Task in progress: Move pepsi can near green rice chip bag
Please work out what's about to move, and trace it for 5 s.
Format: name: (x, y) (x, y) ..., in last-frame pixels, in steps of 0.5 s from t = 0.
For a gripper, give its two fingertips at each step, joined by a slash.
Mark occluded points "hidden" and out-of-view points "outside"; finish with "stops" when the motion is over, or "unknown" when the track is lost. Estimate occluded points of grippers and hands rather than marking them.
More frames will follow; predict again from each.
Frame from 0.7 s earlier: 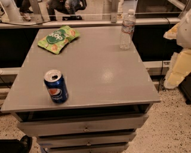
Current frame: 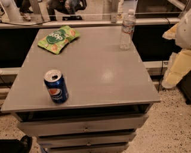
blue pepsi can: (56, 87) (56, 87) (56, 87) (56, 87) (56, 87) (56, 87) (56, 87) (56, 86) (53, 84) (53, 81) (60, 76)
robot gripper: (164, 85)/(163, 36) (141, 92)/(144, 48) (115, 101)/(122, 59) (91, 109)/(100, 66) (84, 109)/(93, 65) (76, 108)/(85, 65) (64, 107)/(75, 65) (52, 104)/(64, 67) (43, 99)/(55, 70) (40, 93)/(52, 71) (47, 87)/(59, 67)

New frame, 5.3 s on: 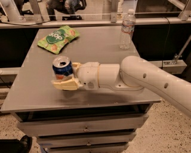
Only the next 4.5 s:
blue pepsi can: (64, 73) (66, 71) (67, 68) (73, 52) (72, 40) (70, 34) (69, 36) (69, 37) (68, 39) (68, 39)
robot gripper: (52, 83)/(63, 64) (54, 80)/(65, 61) (55, 77)/(66, 59) (62, 59)/(72, 45) (63, 46)/(71, 35) (62, 40)/(69, 29) (61, 40)/(68, 30) (60, 41)/(68, 31) (59, 44)/(68, 33) (56, 51)/(69, 31)

